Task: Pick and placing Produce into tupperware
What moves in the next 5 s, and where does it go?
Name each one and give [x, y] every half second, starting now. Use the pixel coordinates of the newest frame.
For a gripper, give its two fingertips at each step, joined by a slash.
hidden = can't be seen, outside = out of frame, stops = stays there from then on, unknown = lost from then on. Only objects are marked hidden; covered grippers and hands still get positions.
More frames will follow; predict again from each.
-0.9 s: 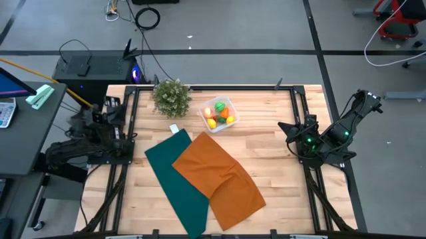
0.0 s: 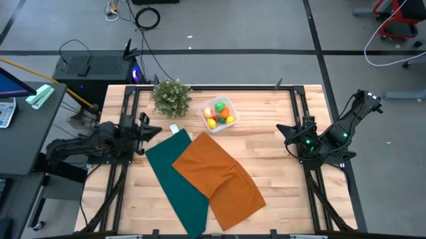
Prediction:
robot's left gripper: [161, 128]/[161, 128] [166, 139]/[166, 139] stops
robot's right gripper: [277, 125]/[277, 125] [277, 125]/[277, 125] [277, 124]/[277, 124] [276, 129]/[276, 129] [276, 129]/[276, 129] [279, 122]/[279, 122] [269, 142]/[269, 142] [251, 138]/[251, 138] [259, 122]/[259, 122] [279, 116]/[279, 116] [276, 117]/[276, 117]

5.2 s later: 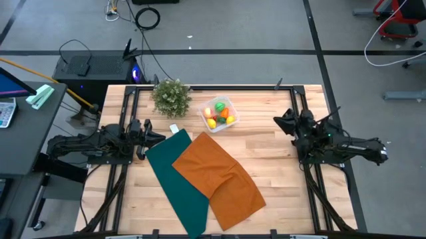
robot's right gripper: [275, 118]/[275, 118] [265, 138]/[265, 138] [265, 143]/[265, 143] stops

